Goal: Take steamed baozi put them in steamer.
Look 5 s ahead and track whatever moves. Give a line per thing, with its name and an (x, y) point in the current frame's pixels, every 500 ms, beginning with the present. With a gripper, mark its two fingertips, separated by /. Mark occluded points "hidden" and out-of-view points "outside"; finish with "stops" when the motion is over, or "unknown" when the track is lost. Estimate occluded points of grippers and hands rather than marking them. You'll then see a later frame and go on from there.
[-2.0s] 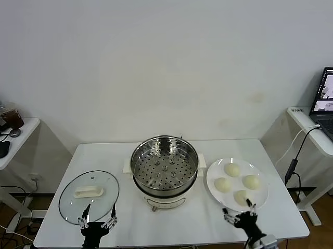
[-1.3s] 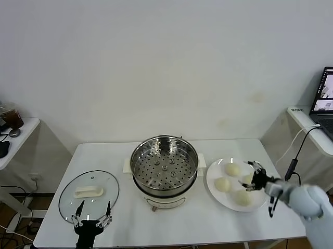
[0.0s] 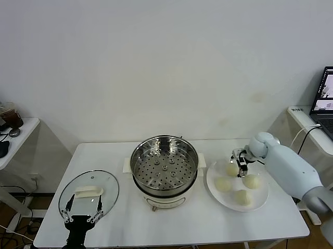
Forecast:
white baozi: (232, 170) (233, 169) (234, 164) (218, 146) (188, 148) (163, 151) stops
robot's left gripper: (73, 195)/(99, 196) (72, 194)/(98, 195) (73, 193)/(99, 194) (73, 190)/(99, 191) (66, 190)/(93, 191) (66, 190)/(93, 191) (65, 189)/(92, 190) (64, 188)/(91, 189) (60, 184)/(88, 185) (58, 184)/(86, 184) (55, 184)/(84, 184)
robot's right gripper: (230, 162)/(235, 178) (231, 165)/(234, 176) (232, 157)/(235, 168) (208, 127)/(214, 138) (164, 141)/(175, 149) (157, 151)/(169, 155) (154, 152)/(169, 154) (155, 142)/(173, 150) (202, 137)/(213, 154) (230, 161)/(238, 179) (223, 173)/(230, 190)

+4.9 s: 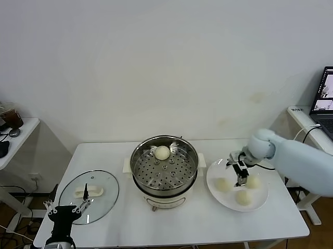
white baozi: (223, 184) (223, 184) (223, 184) (227, 173) (211, 142) (171, 149) (159, 156) (147, 164) (145, 165) stops
robot's left gripper: (55, 184)/(84, 184) (54, 184)/(83, 184) (54, 184)/(82, 183) (55, 182)/(84, 181) (60, 178)/(89, 178) (60, 177)/(88, 177) (58, 177)/(87, 177) (57, 176)/(86, 176) (58, 176)/(86, 176) (59, 177)/(87, 177) (62, 179)/(89, 180)
robot's right gripper: (225, 171)/(232, 188) (220, 177)/(226, 194) (221, 180)/(225, 192) (226, 168)/(229, 178) (207, 137)/(210, 149) (168, 147)/(171, 159) (149, 160)/(151, 172) (144, 161)/(145, 173) (150, 153)/(152, 172) (190, 149)/(197, 168) (236, 169)/(245, 189)

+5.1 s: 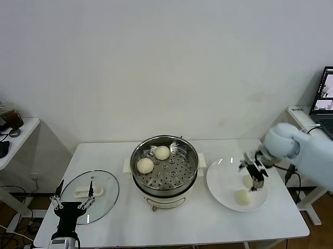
white baozi: (242, 197) (242, 197) (242, 197) (243, 195) (238, 176) (211, 153) (180, 156) (173, 166) (166, 176) stops
robot's left gripper: (62, 180)/(89, 181) (58, 181)/(87, 182) (56, 180)/(85, 181) (57, 181)/(86, 181) (57, 178)/(86, 179) (57, 177)/(86, 178) (53, 178)/(81, 179) (51, 179)/(80, 179) (51, 179)/(80, 179) (52, 178)/(81, 178) (56, 176)/(85, 177)
robot's right gripper: (240, 175)/(249, 194) (246, 189)/(254, 208) (241, 188)/(247, 207) (240, 192)/(243, 204) (241, 174)/(245, 185) (204, 141)/(211, 152) (165, 163)/(177, 171) (156, 176)/(169, 178) (157, 180)/(173, 181) (163, 154)/(183, 162) (215, 138)/(226, 156)

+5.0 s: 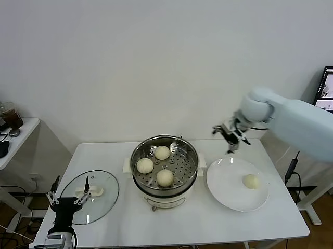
white baozi: (252, 182) (252, 182) (252, 182) (252, 182) (253, 180) (240, 171) (208, 153) (185, 152) (178, 159) stops
robot's left gripper: (56, 176)/(85, 177) (60, 177)/(87, 178) (59, 177)/(87, 178) (60, 177)/(87, 178) (59, 177)/(87, 178) (59, 175)/(87, 176) (64, 171)/(91, 173) (59, 172)/(87, 174) (57, 172)/(85, 173) stops
robot's right gripper: (215, 138)/(226, 156) (249, 159)/(256, 177) (253, 171)/(258, 188) (251, 174)/(256, 190) (251, 179)/(254, 189) (251, 168)/(254, 177) (214, 138)/(216, 147) (182, 150)/(185, 160) (180, 156)/(182, 166) (178, 149)/(181, 166) (176, 141)/(175, 161)

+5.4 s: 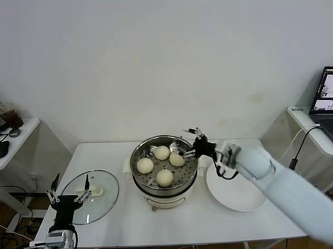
glass lid with cream handle: (89, 197) (89, 197) (89, 197) (89, 197) (89, 197) (89, 197) (89, 197) (83, 189) (79, 172) (105, 161) (140, 158)
robot's left gripper: (57, 174)/(85, 174) (60, 172)/(87, 175) (67, 177)/(83, 187) (87, 187)/(91, 198) (88, 185)/(89, 196) (86, 175)/(86, 187) (86, 177)/(86, 183) (79, 176)/(80, 177) (59, 155)/(60, 156) (92, 137)/(93, 139) (136, 134)/(137, 136)
robot's right gripper: (184, 130)/(174, 149) (233, 137)/(213, 148) (271, 172)/(249, 175) (274, 189)/(251, 190) (270, 193)/(248, 194) (267, 194)/(245, 196) (264, 195)/(242, 197) (258, 195)/(237, 198) (251, 197)/(230, 201) (244, 196)/(224, 201) (242, 198)/(222, 202)

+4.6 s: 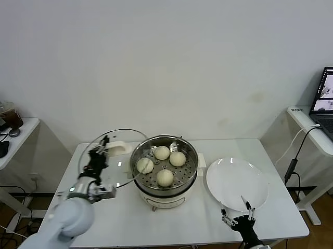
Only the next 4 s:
glass lid with cream handle: (114, 159) (146, 158) (159, 159) (163, 161) stops
robot's left gripper: (102, 136)/(103, 138) (141, 133)/(142, 135) (156, 135)/(156, 137) (159, 137)/(159, 139) (159, 139)/(160, 141) (161, 141)/(161, 142) (161, 140)/(161, 143) (157, 139)/(162, 151) (125, 152)/(147, 164)
robot's right gripper: (244, 197)/(223, 201) (242, 198)/(221, 202) (241, 199)/(221, 203) (240, 199)/(220, 204) (239, 199)/(219, 204) stops

